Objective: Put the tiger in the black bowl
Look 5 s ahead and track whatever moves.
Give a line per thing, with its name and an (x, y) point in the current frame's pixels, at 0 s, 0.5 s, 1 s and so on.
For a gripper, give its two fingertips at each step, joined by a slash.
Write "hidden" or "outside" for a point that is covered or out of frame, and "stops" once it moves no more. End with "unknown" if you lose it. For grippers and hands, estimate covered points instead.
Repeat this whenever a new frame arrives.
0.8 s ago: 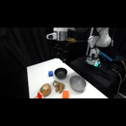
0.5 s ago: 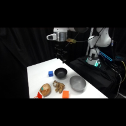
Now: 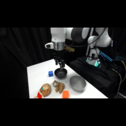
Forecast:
plush tiger toy: (59, 87) (59, 87) (59, 87) (59, 87) (58, 86) (57, 80) (57, 74) (57, 70) (58, 68) (60, 68) (61, 72)
black robot gripper: (62, 70)/(56, 65) (58, 77)/(56, 71) (57, 84)/(57, 77) (58, 90)/(58, 84) (58, 89)/(58, 84) (57, 82)/(57, 79) (57, 76)/(57, 73) (57, 71)/(57, 69) (58, 69)/(58, 67) (60, 69)/(60, 68) (61, 71)/(60, 68)

